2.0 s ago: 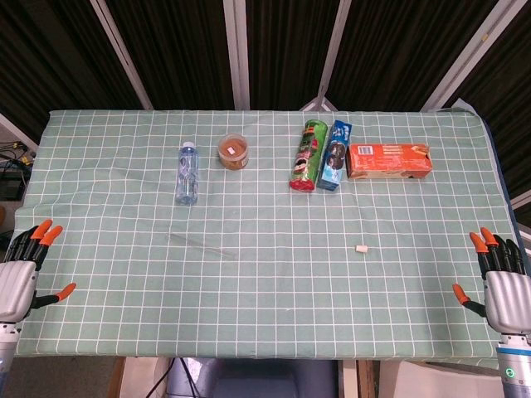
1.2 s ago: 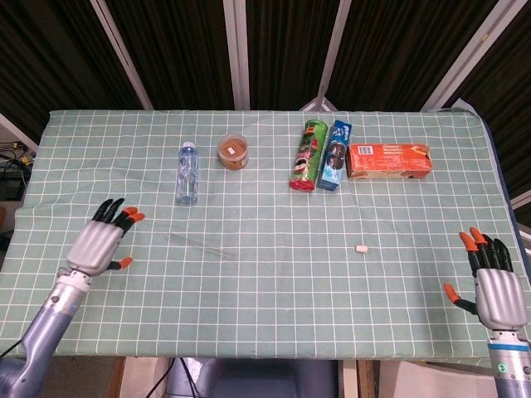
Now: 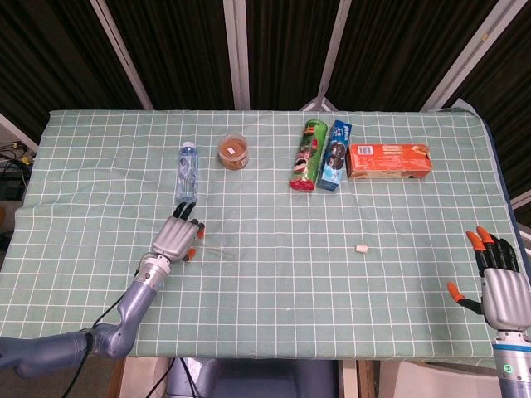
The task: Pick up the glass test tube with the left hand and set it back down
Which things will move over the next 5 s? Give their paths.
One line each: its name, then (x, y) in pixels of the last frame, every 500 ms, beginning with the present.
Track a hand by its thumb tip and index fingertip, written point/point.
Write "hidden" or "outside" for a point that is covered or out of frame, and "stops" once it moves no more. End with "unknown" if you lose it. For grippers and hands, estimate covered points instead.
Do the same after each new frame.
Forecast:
clear glass test tube: (202, 245) (202, 247) (210, 236) (210, 220) (210, 213) (207, 214) (205, 215) (204, 214) stops
left robot hand: (194, 250)/(200, 237) (193, 249)/(197, 241) (202, 239)/(204, 230) (202, 224)/(203, 215) (203, 218)/(202, 209) (199, 219)/(199, 209) (197, 220)/(197, 210) (195, 218)/(196, 209) (193, 217)/(193, 208) stops
right robot hand: (449, 283)/(467, 231) (448, 282)/(467, 231) (447, 281)/(465, 231) (425, 267)/(432, 224) (388, 254)/(384, 228) (367, 257)/(363, 238) (366, 256)/(363, 241) (364, 256)/(362, 242) stops

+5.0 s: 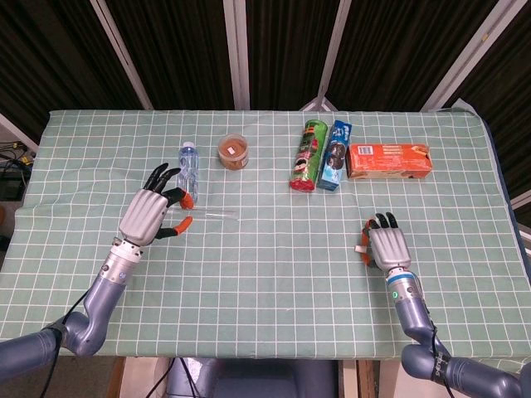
clear glass test tube: (200, 213) (192, 214) (213, 213) (227, 211) (224, 205) (231, 201) (239, 201) (246, 200) (253, 200) (257, 201) (258, 203)
small white stopper: (361, 249) (361, 246) (366, 226) (367, 211) (344, 192) (330, 185) (309, 185) (301, 185) (301, 186) (299, 189) (298, 191)
left robot hand: (191, 217)/(191, 207) (183, 217)/(183, 208) (207, 218)/(206, 209) (220, 217)/(220, 208) (220, 210)/(219, 202) (227, 207)/(225, 198) (236, 207)/(235, 198) (242, 207)/(241, 198) (250, 208)/(248, 199) (253, 209)/(251, 201) (255, 211)/(253, 202)
right robot hand: (363, 253)/(363, 245) (363, 251)/(363, 242) (369, 230)/(369, 221) (369, 215)/(370, 206) (349, 197)/(346, 187) (335, 190)/(330, 179) (314, 190)/(307, 180) (306, 190)/(299, 179) (306, 191)/(299, 180) (303, 194)/(293, 184) (302, 195)/(292, 185)

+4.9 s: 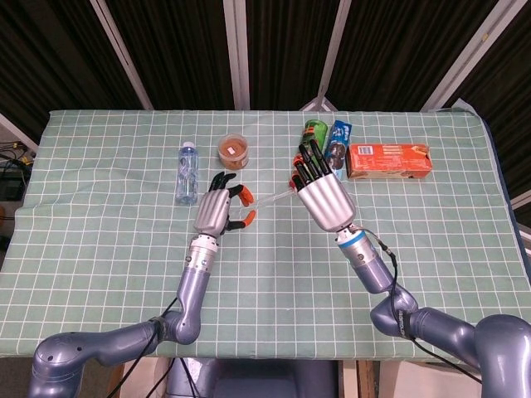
clear glass test tube: (258, 203) (259, 204) (260, 205) (261, 205) (261, 201) (257, 202) (246, 218) (241, 234) (246, 246) (244, 249) (240, 245)
small white stopper: (298, 191) (297, 193) (296, 195) (297, 195) (298, 195) (295, 196) (285, 214) (279, 234) (281, 246) (280, 251) (277, 248)
left robot hand: (255, 211)/(252, 202) (256, 211)/(254, 202) (257, 211)/(256, 203) (259, 210)/(257, 202) (256, 206)/(255, 198) (250, 207)/(249, 199) (240, 222)/(240, 214) (236, 239)/(237, 230) (239, 249)/(241, 241) (237, 252)/(240, 243) (228, 248)/(230, 234)
right robot hand: (302, 195)/(292, 185) (301, 197)/(292, 185) (301, 199)/(290, 186) (302, 200)/(286, 184) (307, 202)/(285, 169) (321, 200)/(300, 159) (340, 192)/(322, 147) (346, 189)/(330, 141) (351, 190)/(337, 140) (352, 191)/(339, 142) (350, 189)/(339, 144)

